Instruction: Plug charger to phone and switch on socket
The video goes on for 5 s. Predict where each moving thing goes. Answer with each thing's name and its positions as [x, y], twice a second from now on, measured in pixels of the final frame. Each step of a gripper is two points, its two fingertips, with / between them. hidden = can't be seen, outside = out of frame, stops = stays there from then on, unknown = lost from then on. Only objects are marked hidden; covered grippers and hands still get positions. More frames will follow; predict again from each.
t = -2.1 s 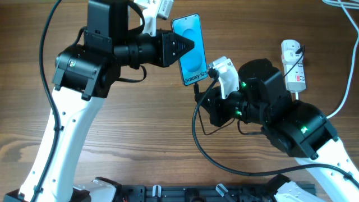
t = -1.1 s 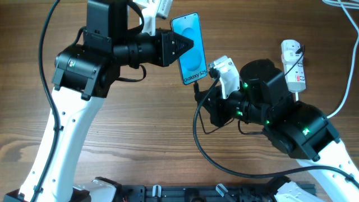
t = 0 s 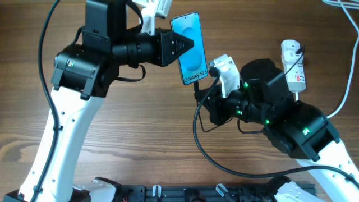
blue Galaxy smartphone: [189, 48] [188, 48] [186, 47] [176, 54] [180, 67] [192, 77] [197, 80] [197, 82] [198, 84] [196, 85] [194, 86]
robot's left gripper: [191, 44]/[191, 44] [190, 43]/[190, 43] [186, 42]/[187, 42] [166, 46]/[166, 46] [177, 63]/[177, 63] [195, 76]/[196, 76] [198, 77]/[199, 77] [198, 79]/[198, 79] [199, 81]/[199, 81] [195, 82]/[198, 81] [187, 83]/[196, 81]
robot's right gripper: [197, 94]/[197, 94] [193, 87]/[199, 83] [187, 102]/[213, 87] [205, 91]/[235, 88] [264, 73]/[293, 87] [250, 77]/[277, 89] [243, 75]/[268, 88] [236, 76]/[261, 88] [236, 75]/[261, 87] [236, 76]/[261, 87] [236, 78]/[261, 90]

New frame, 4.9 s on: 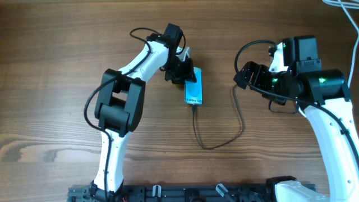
robot's left gripper: [188, 83]/[196, 82] [181, 82]/[193, 80] [142, 47]/[170, 41] [142, 50]/[169, 44] stops
robot's right gripper: [236, 78]/[261, 89] [240, 82]/[267, 94] [247, 72]/[274, 86] [269, 59]/[295, 76] [332, 62]/[352, 86] [317, 56]/[336, 76] [309, 64]/[328, 82] [305, 64]/[323, 82] [304, 64]/[323, 81] [303, 64]/[321, 82] [302, 65]/[319, 82]

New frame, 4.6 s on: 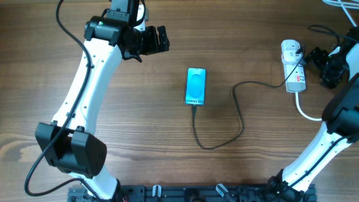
robot's right gripper: [303, 64]/[321, 81] [302, 65]/[319, 83] [294, 71]/[311, 89] [317, 70]/[338, 94] [303, 97]/[327, 120] [300, 99]/[324, 123] [299, 98]/[322, 122] [289, 85]/[315, 103] [259, 91]/[288, 92] [255, 98]/[286, 94] [249, 105]/[280, 96]

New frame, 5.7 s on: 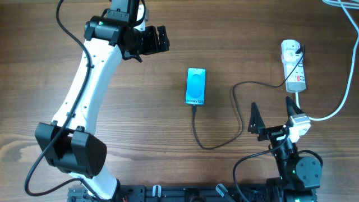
robot's left gripper: [141, 50]/[168, 44] [141, 50]/[168, 44] [141, 50]/[168, 44] [141, 50]/[168, 44] [141, 50]/[168, 44] [141, 50]/[168, 44] [141, 50]/[168, 44] [141, 50]/[168, 44] [135, 69]/[163, 64] [135, 89]/[164, 87] [129, 97]/[158, 95]

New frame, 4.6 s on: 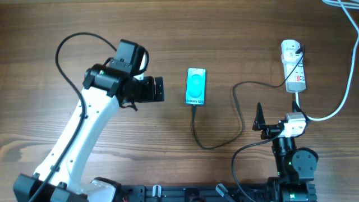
robot's left gripper: [133, 96]/[162, 94] [130, 98]/[159, 96] [122, 112]/[149, 109] [112, 114]/[138, 112] [109, 113]/[135, 112] [106, 104]/[132, 106] [102, 107]/[129, 106] [101, 107]/[130, 108] [100, 107]/[130, 108] stops

